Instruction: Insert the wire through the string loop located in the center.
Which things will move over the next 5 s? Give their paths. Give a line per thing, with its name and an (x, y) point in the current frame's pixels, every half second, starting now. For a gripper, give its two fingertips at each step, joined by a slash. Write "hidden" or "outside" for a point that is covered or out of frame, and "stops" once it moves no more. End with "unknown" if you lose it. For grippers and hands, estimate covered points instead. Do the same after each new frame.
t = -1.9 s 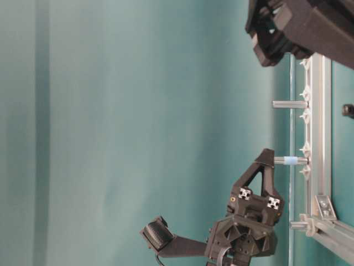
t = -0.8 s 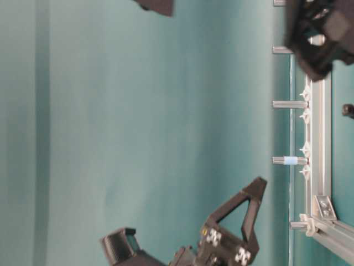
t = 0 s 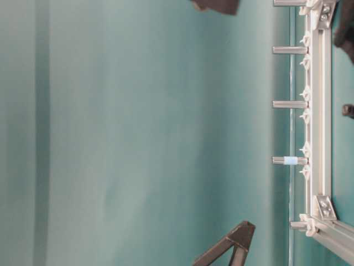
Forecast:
left gripper: (251, 224)/(247, 222) (260, 232)/(255, 229) (265, 237)/(259, 234) (266, 238)/(260, 234) (268, 239)/(262, 235) (273, 243)/(266, 238) (275, 245)/(268, 239) (278, 247)/(270, 241) (281, 249)/(272, 242) (285, 253)/(276, 245) (293, 261)/(284, 251)

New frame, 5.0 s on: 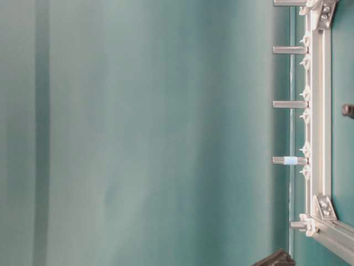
left gripper: (294, 261)/(284, 252) (297, 264)/(288, 255) (297, 264)/(288, 255) (297, 264)/(288, 255) (297, 264)/(289, 255) (309, 265)/(299, 255) (328, 259)/(312, 244) (345, 238)/(322, 221) outside outside outside

